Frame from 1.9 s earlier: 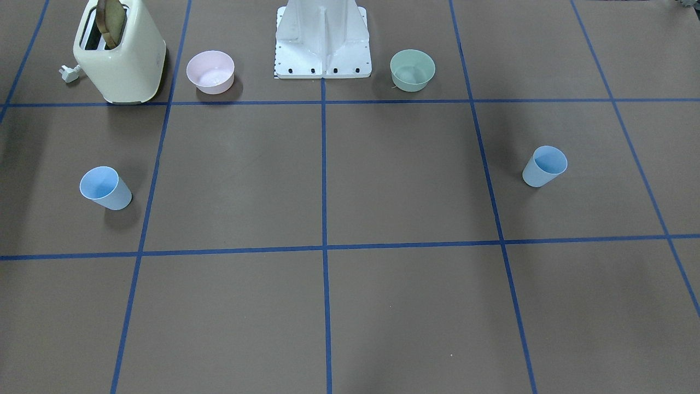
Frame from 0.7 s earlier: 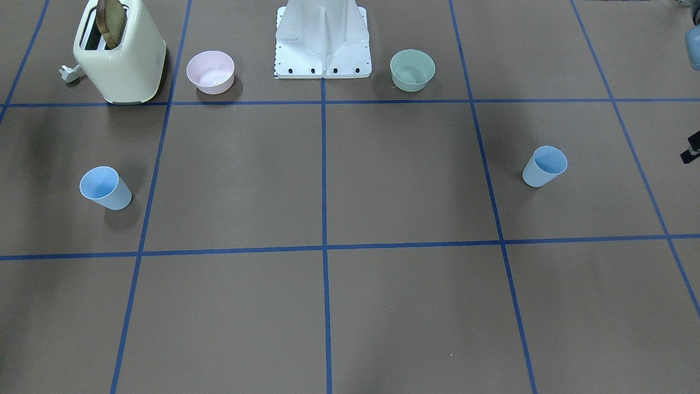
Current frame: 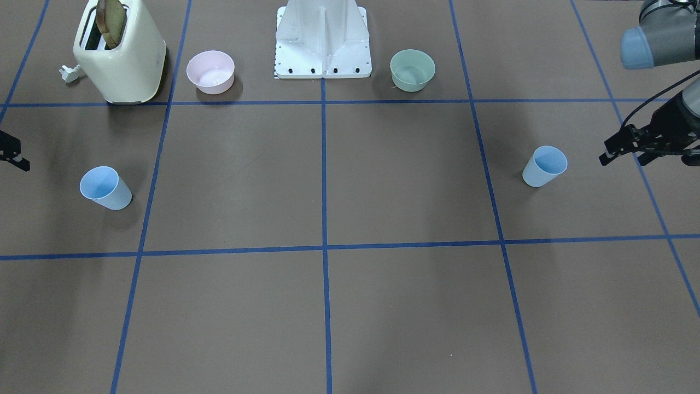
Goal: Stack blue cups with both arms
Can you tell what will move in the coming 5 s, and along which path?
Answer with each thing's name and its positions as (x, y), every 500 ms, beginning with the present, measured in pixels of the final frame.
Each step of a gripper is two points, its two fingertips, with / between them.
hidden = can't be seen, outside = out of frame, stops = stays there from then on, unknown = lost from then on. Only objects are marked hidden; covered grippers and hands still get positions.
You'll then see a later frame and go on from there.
light blue cup: (106, 188) (106, 188) (106, 188) (106, 188) (106, 188) (106, 188) (107, 188) (110, 187) (113, 187) (118, 192) (148, 184)
light blue cup: (545, 166) (545, 166) (545, 166) (542, 165) (538, 162) (534, 159) (508, 154) (463, 152) (418, 150) (369, 142) (343, 151)
robot's left gripper: (638, 164)/(602, 163) (604, 159)/(569, 159) (577, 161)/(549, 161) (573, 168)/(550, 167) (560, 168)/(556, 167) (552, 159)/(551, 159) (531, 153)/(529, 153) (489, 152)/(488, 152) (433, 144)/(432, 144) (386, 133)/(385, 134) (354, 140)/(353, 140)
robot's right gripper: (27, 169)/outside (64, 168)/(21, 185) (75, 170)/(32, 186) (84, 171)/(42, 186) (90, 169)/(48, 186) (95, 171)/(54, 187) (105, 174)/(67, 190) (109, 182)/(79, 195) (98, 190)/(95, 192) (100, 196)/(99, 197) (119, 194)/(117, 195)

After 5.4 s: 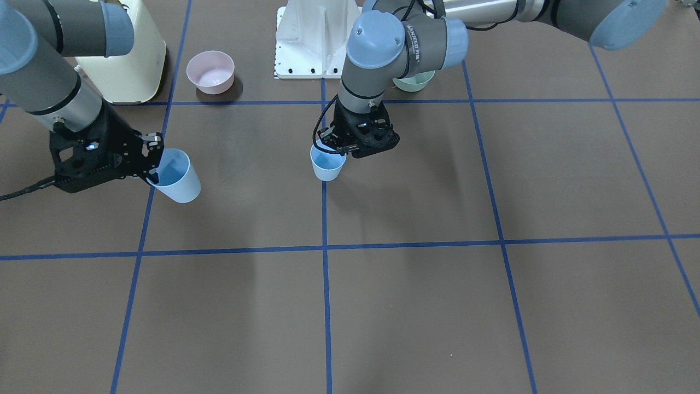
light blue cup: (175, 176) (224, 157) (259, 147) (287, 143) (314, 139) (321, 141) (323, 151) (324, 162) stops
robot's left gripper: (343, 152)/(341, 152) (340, 160)/(339, 160) (349, 150)/(324, 155) (394, 139)/(355, 141) (416, 140)/(377, 140) (418, 140)/(378, 140) (418, 140)/(379, 141) (422, 142)/(383, 142) (469, 145)/(427, 144) (540, 158)/(496, 151) (631, 170)/(585, 159)
robot's right gripper: (156, 181)/(155, 182) (213, 160)/(212, 161) (242, 146)/(240, 147) (281, 133)/(280, 134) (299, 142)/(298, 143) (305, 145)/(304, 146) (307, 147)/(305, 147) (315, 149)/(294, 157) (250, 185)/(202, 194) (136, 198)/(83, 204) (20, 189)/outside

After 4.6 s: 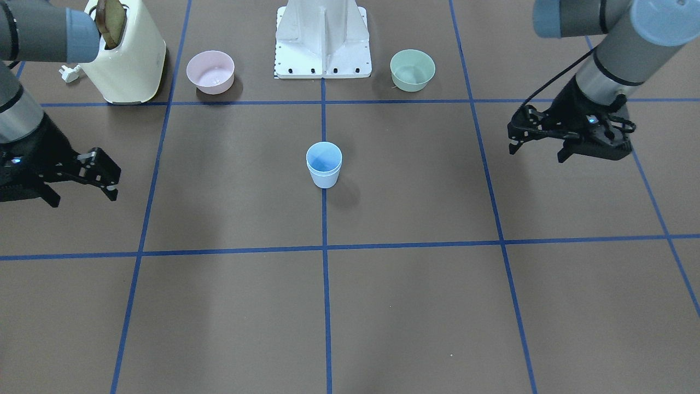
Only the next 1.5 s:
robot's left gripper: (553, 159)/(509, 151) (648, 172)/(602, 161) outside/(683, 173) outside/(698, 167)
robot's right gripper: (118, 198)/(64, 204) (1, 186)/outside outside outside

